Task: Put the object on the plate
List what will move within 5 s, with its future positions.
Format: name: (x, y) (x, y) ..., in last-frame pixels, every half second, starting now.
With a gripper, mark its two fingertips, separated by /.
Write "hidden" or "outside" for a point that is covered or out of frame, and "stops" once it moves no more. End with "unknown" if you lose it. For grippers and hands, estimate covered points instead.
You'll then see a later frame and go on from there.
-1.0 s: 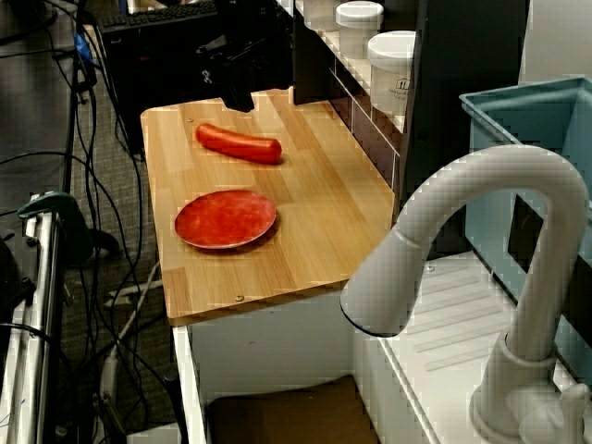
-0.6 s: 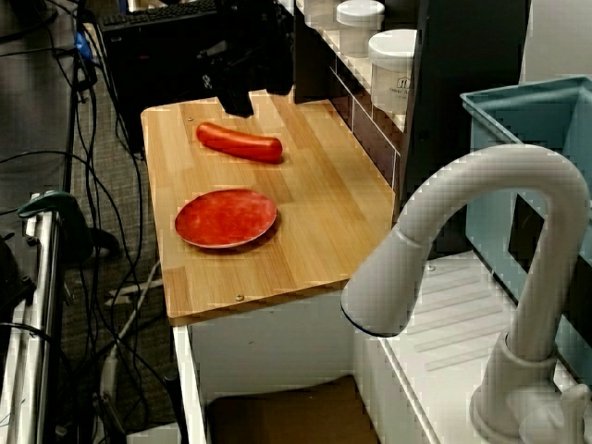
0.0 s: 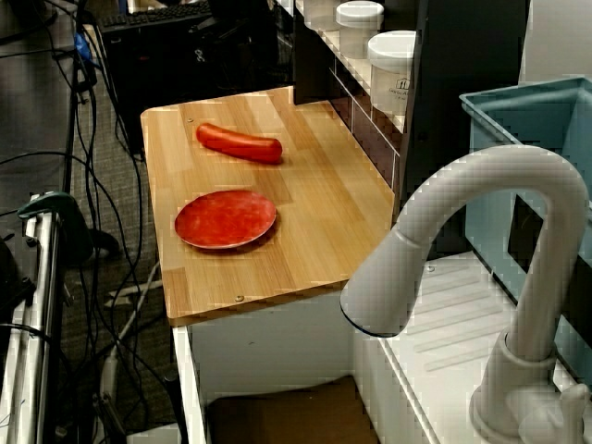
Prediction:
red sausage: (239, 145) (239, 145) (239, 145) (239, 145) (239, 145) (239, 145) (240, 143) (232, 106) (238, 136) (233, 175) (220, 203)
black robot gripper: (242, 89)/(279, 68) (235, 101)/(267, 80) (227, 117)/(255, 94) (227, 133)/(253, 110) (230, 144)/(256, 121) (233, 155)/(258, 132) (235, 154)/(254, 135) (223, 118)/(244, 100) (225, 151)/(253, 129) (217, 191)/(247, 168) (204, 215)/(238, 192)

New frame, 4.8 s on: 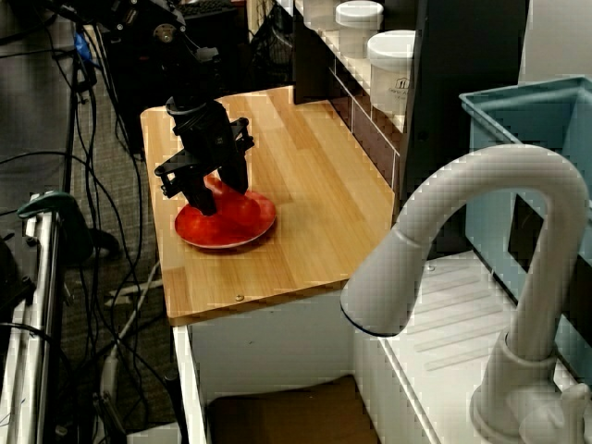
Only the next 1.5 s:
red sausage: (224, 198) (215, 210) stops
black robot gripper: (207, 213)/(238, 191) (200, 219)/(238, 192) (199, 204)/(239, 178) (196, 192)/(237, 167)

